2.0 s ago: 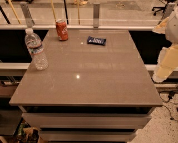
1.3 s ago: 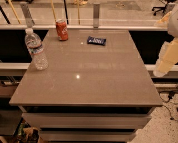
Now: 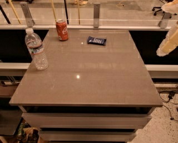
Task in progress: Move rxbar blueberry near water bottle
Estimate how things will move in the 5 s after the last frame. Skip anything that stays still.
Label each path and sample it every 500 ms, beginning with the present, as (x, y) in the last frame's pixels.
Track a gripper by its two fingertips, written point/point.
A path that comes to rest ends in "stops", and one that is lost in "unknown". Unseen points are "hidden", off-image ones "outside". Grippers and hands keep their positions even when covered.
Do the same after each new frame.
robot gripper: (159, 54)/(162, 8) (156, 49)/(161, 6) (151, 45)/(158, 8) (144, 46)/(154, 11) (142, 45)/(152, 12) (137, 45)/(149, 16) (132, 45)/(145, 19) (127, 45)/(141, 22) (122, 46)/(135, 23) (118, 46)/(130, 24) (115, 45)/(127, 25)

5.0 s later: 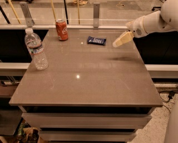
robot gripper: (115, 45)/(127, 25) (112, 45)/(123, 25) (109, 45)/(119, 25) (107, 45)/(116, 26) (104, 45)/(113, 27) (102, 46)/(110, 28) (101, 47)/(108, 29) (99, 48)/(107, 30) (98, 48)/(105, 30) (97, 48)/(103, 31) (96, 48)/(104, 31)

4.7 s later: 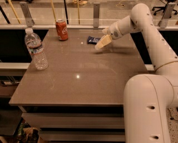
blue rxbar blueberry snack bar: (97, 41) (97, 41) (97, 41) (97, 41) (97, 41) (96, 41) (96, 41) (96, 41) (95, 42) (95, 43) (92, 43)
robot gripper: (97, 48)/(103, 31) (96, 48)/(104, 30) (95, 47)/(105, 30) (94, 49)/(104, 32) (94, 49)/(104, 33) (94, 50)/(102, 34) (94, 50)/(101, 35) (93, 50)/(99, 36) (93, 48)/(97, 38) (93, 46)/(95, 40) (91, 45)/(93, 40)

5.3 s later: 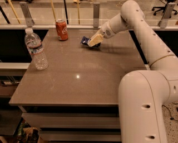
blue rxbar blueberry snack bar: (90, 42) (87, 42) (85, 42) (82, 46) (79, 50) (76, 54) (73, 58) (68, 61) (64, 64) (61, 64) (61, 64)
robot gripper: (90, 45)/(91, 40) (87, 45)/(88, 40) (84, 45)/(85, 39) (81, 49)/(82, 43) (79, 53)/(79, 47) (76, 57)/(76, 51) (72, 61)/(73, 54) (68, 65)/(68, 57) (63, 67)/(64, 59) (60, 68)/(61, 60) (60, 68)/(60, 60)

